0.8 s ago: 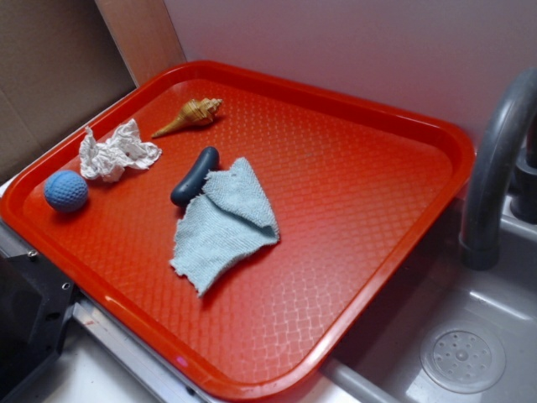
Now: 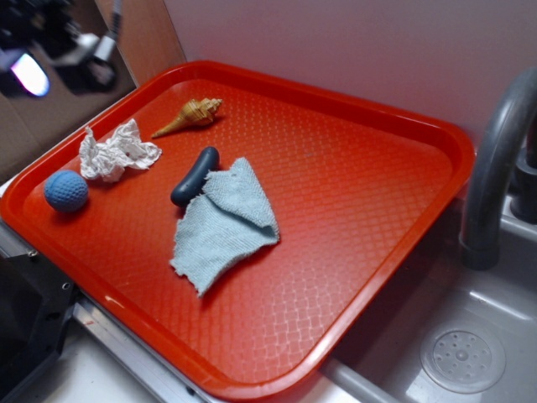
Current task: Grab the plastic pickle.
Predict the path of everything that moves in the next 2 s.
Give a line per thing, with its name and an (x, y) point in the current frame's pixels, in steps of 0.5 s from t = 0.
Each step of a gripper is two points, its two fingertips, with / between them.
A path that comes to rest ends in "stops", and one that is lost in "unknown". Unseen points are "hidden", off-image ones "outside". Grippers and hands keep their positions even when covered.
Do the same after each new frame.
dark green plastic pickle: (196, 177) (196, 177) (197, 179) (168, 160) (92, 109)
robot's right gripper: (54, 79)/(108, 74) (153, 146)/(208, 137) (193, 179)/(248, 175) (193, 174)/(229, 177) (115, 101)/(148, 106)

